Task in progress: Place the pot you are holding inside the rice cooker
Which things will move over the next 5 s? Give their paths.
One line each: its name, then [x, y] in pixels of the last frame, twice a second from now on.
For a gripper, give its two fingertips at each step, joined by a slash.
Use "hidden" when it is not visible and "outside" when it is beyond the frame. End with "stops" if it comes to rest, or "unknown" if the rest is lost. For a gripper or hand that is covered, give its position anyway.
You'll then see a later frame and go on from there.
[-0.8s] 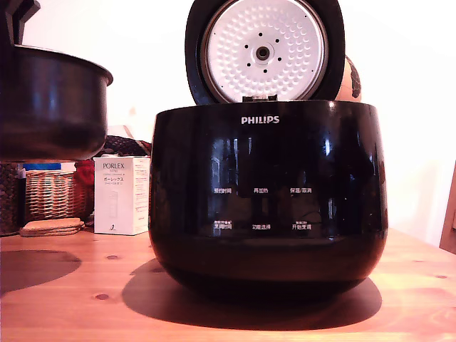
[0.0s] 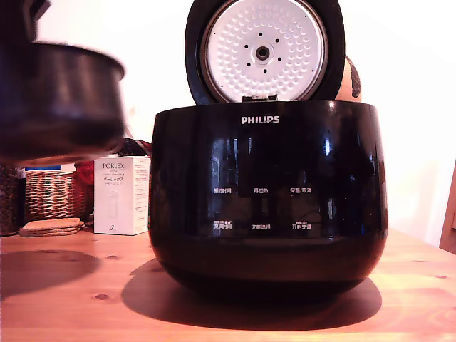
dark metal inner pot: [46, 102] [109, 79] [172, 55] [239, 41] [253, 63] [255, 73] [258, 99] [261, 116] [263, 132] [264, 145] [264, 145]
black robot gripper: [30, 77]/[33, 70] outside outside outside [232, 49]/[236, 43] [235, 56]/[238, 50] [240, 86]/[244, 78] [244, 100]/[248, 93] [259, 103]/[260, 97] [272, 100]/[270, 93] [269, 82]/[265, 76]

